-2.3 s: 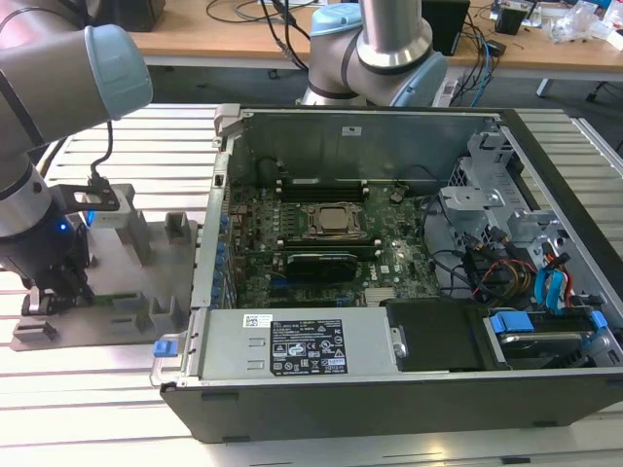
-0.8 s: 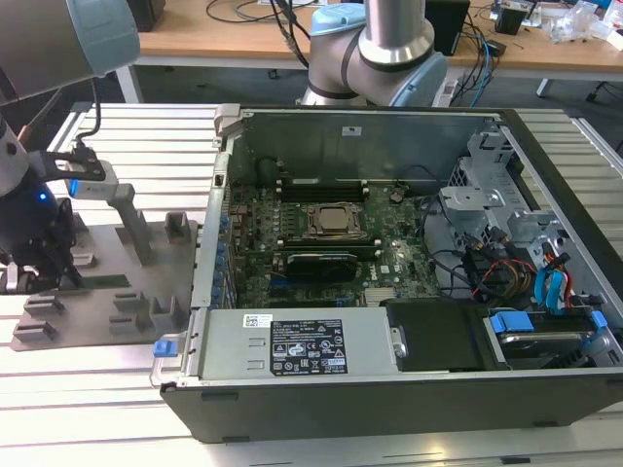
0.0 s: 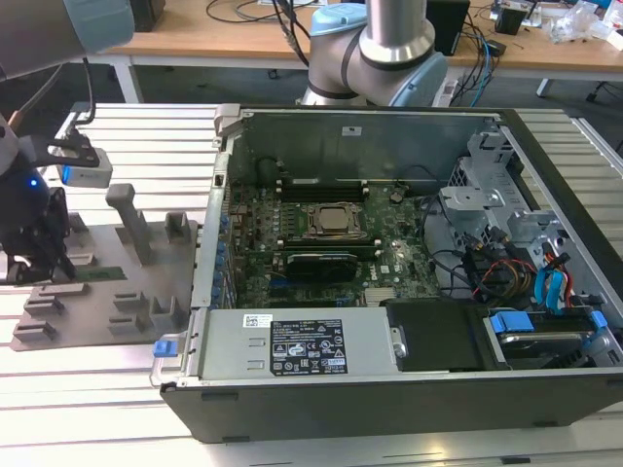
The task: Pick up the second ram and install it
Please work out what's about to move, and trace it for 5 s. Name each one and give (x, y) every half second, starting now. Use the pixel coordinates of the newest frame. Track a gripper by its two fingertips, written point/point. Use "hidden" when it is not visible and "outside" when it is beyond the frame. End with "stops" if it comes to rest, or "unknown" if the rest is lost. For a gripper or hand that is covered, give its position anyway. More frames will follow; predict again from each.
green RAM stick: (68, 276) (63, 269) (56, 261) (49, 252) (45, 246) (38, 238) (31, 229) (19, 213) (8, 200) (2, 190) (9, 189)
gripper: (69, 273)/(68, 275) (64, 266)/(63, 268) (58, 258)/(57, 261) (53, 251)/(52, 253) (48, 244)/(47, 247) (42, 235)/(40, 238) (33, 223)/(32, 226) (24, 211)/(23, 214) (14, 196)/(12, 199) (6, 185)/(4, 188) (7, 185)/(5, 188)

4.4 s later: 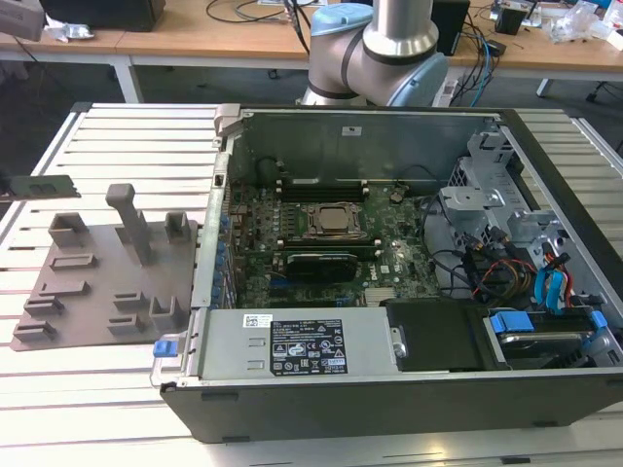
green RAM stick: (1, 190) (8, 189) (20, 189) (41, 189) (61, 189) (82, 189) (101, 188) (120, 188) (139, 188) (158, 188) (173, 188)
gripper: (6, 186)/(4, 188) (6, 185)/(4, 188) (28, 185)/(26, 188) (49, 185)/(47, 188) (66, 185)/(65, 188) (87, 185)/(86, 188) (101, 185)/(100, 188) (124, 185)/(123, 188) (147, 185)/(147, 188) (164, 185)/(163, 188) (177, 185)/(177, 187)

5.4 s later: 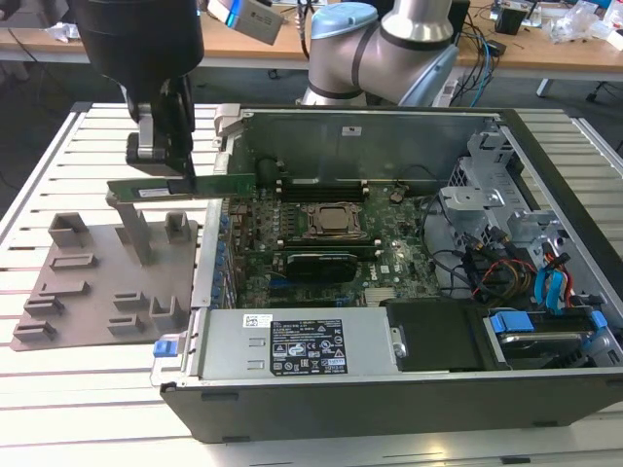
green RAM stick: (183, 188) (202, 188) (218, 188) (233, 188) (250, 188) (272, 188) (290, 186) (299, 185) (307, 185) (313, 188) (320, 192)
gripper: (190, 185)/(189, 187) (204, 185)/(203, 187) (222, 184)/(222, 187) (235, 184)/(235, 187) (252, 184)/(252, 187) (277, 184)/(277, 187) (295, 184)/(295, 187) (298, 182)/(298, 185) (308, 182)/(308, 184) (312, 183)/(312, 185) (322, 185)/(322, 188)

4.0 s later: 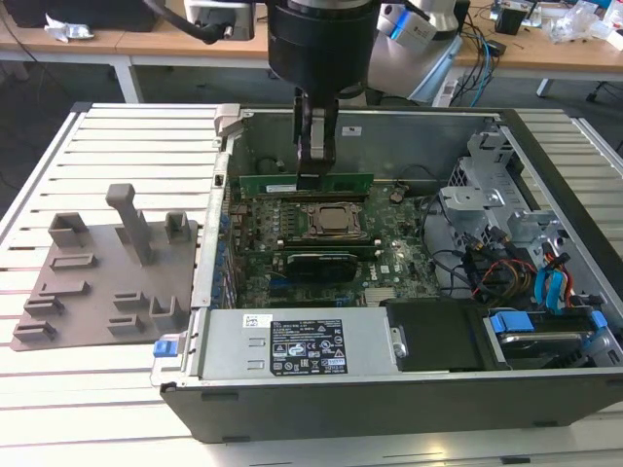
green RAM stick: (307, 185) (313, 188) (320, 192) (327, 195) (334, 198) (338, 202) (338, 202) (337, 205) (337, 209) (336, 213) (335, 216)
gripper: (308, 182)/(308, 184) (312, 183)/(312, 185) (322, 185)/(322, 188) (328, 190)/(328, 193) (333, 196)/(334, 198) (337, 200)/(337, 203) (337, 200)/(337, 203) (337, 201)/(337, 203) (336, 207)/(336, 209) (335, 210)/(335, 212) (335, 213)/(335, 215)

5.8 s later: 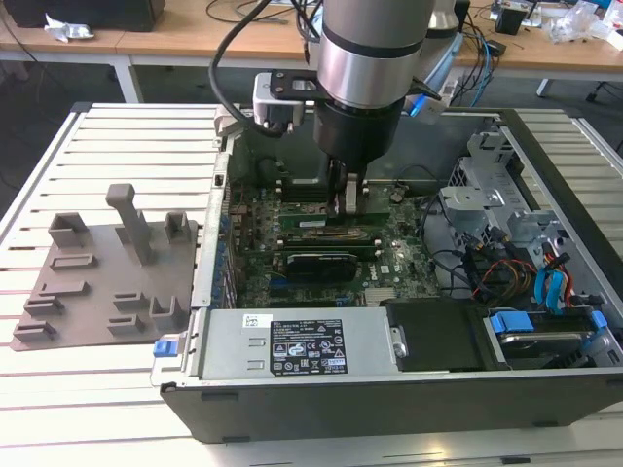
gripper: (334, 218)/(334, 221) (333, 224)/(333, 226) (333, 227)/(333, 229) (332, 228)/(332, 230) (331, 230)/(332, 232) (331, 232)/(331, 234) (330, 230)/(330, 233) (328, 225)/(329, 227) stops

